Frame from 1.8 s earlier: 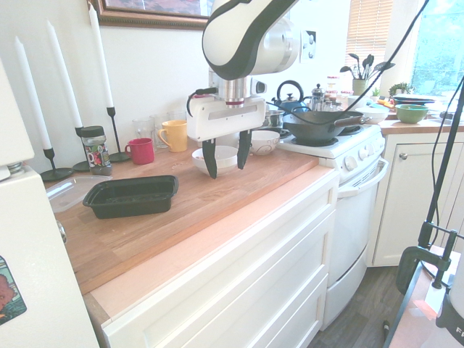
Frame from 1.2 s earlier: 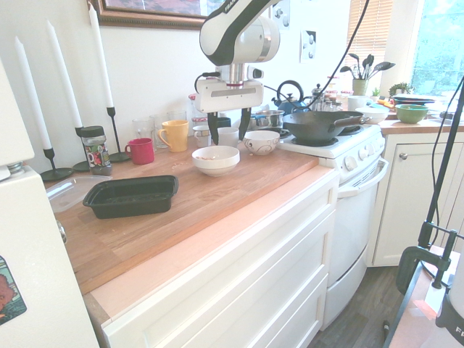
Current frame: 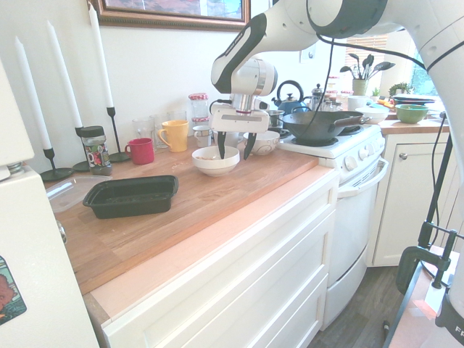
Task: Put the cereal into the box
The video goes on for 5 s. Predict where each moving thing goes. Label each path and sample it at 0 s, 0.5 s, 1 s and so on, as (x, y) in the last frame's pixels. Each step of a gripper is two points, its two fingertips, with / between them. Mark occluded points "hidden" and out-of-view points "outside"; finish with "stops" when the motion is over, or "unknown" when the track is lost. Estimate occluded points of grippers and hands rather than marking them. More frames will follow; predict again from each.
white bowl: (216, 161) (215, 161) (214, 161) (211, 161) (208, 162) (203, 161) (201, 158) (199, 148) (191, 134) (173, 125) (149, 134)
cereal: (210, 161) (208, 161) (207, 162) (205, 162) (202, 162) (196, 162) (195, 161) (193, 152) (184, 138) (166, 130) (142, 141)
gripper: (244, 157)/(222, 157) (238, 163)/(216, 162) (233, 164)/(211, 161) (228, 165)/(214, 163) (224, 164)/(219, 163) (220, 162)/(215, 161) (217, 154)/(215, 154) (215, 144)/(213, 144) (208, 127)/(206, 127) (190, 116)/(187, 116) (166, 126)/(164, 126)

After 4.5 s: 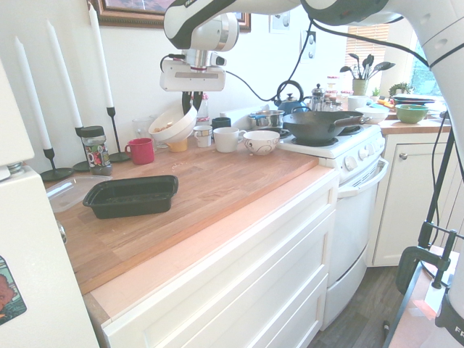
white bowl: (173, 125) (149, 134) (142, 156) (146, 154) (150, 153) (149, 152) (145, 152) (141, 152) (138, 152) stops
cereal: (166, 130) (142, 141) (139, 164) (144, 164) (148, 164) (148, 171) (144, 181) (141, 187) (137, 189) (135, 192) (134, 195)
gripper: (190, 116)/(187, 116) (166, 126)/(164, 126) (158, 139)/(156, 140) (159, 137)/(157, 138) (158, 128)/(157, 130) (153, 128)/(152, 130) (145, 121)/(145, 124) (139, 122)/(138, 124) (132, 120)/(131, 122) (131, 121)/(131, 124) (129, 117)/(129, 120)

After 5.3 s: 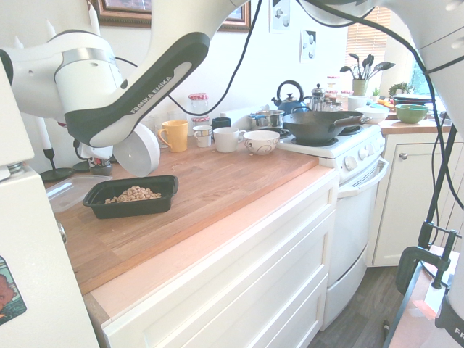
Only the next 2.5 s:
white bowl: (136, 149) (147, 135) (174, 125) (188, 136) (198, 146) (209, 156)
gripper: (132, 118)/(131, 121) (154, 108)/(153, 111) (191, 110)/(189, 111) (206, 134)/(204, 134) (223, 159)/(221, 159) (228, 164)/(226, 163)

